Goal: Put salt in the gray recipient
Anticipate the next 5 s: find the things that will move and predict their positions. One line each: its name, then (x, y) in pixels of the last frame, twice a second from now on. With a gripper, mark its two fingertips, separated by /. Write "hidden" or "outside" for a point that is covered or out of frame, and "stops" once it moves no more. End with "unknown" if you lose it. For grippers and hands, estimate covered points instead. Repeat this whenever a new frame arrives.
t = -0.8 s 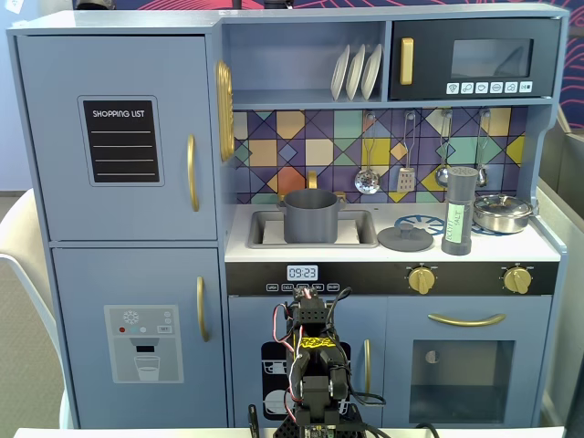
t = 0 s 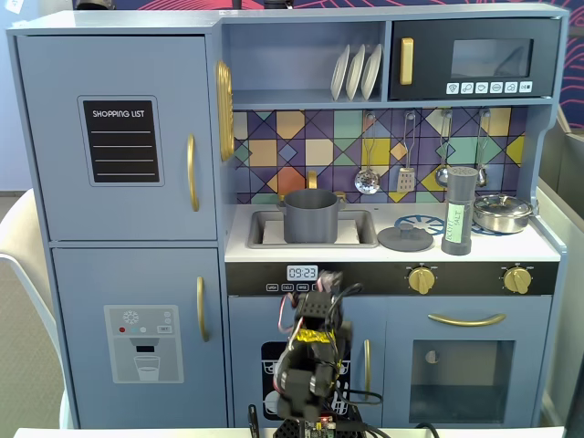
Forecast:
gray salt shaker with green label: (459, 211) (459, 211) (459, 211) (459, 211) (461, 209) (432, 172) (351, 158) (314, 150) (292, 141) (279, 142) (283, 150)
black robot gripper: (332, 292)/(326, 291) (380, 264)/(366, 264) (428, 237)/(405, 236) (475, 209)/(445, 209) (481, 204)/(450, 204) (445, 177)/(419, 165) (351, 169)/(348, 143) (310, 161)/(319, 133) (285, 151)/(302, 126) (269, 151)/(292, 129) (272, 159)/(295, 137)

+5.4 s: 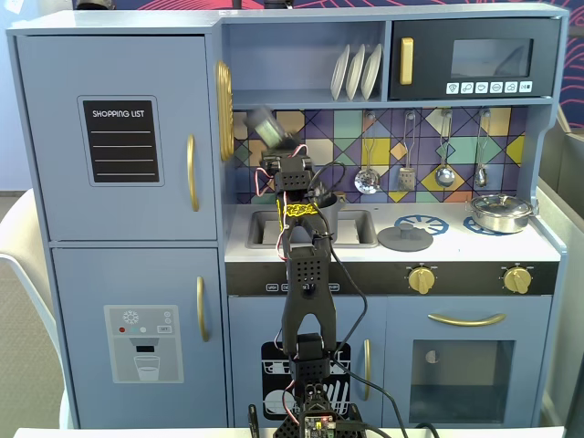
gray salt shaker with green label: (284, 149) (370, 149) (415, 168) (450, 193) (461, 204) (459, 208) stops
black robot gripper: (273, 158)/(296, 136) (380, 155)/(365, 134) (431, 170)/(405, 156) (469, 189)/(438, 185) (481, 198)/(449, 197) (481, 201)/(447, 200) (483, 206)/(447, 204) (435, 216)/(404, 213) (353, 230)/(331, 224) (312, 284)/(305, 284) (310, 297)/(305, 297)

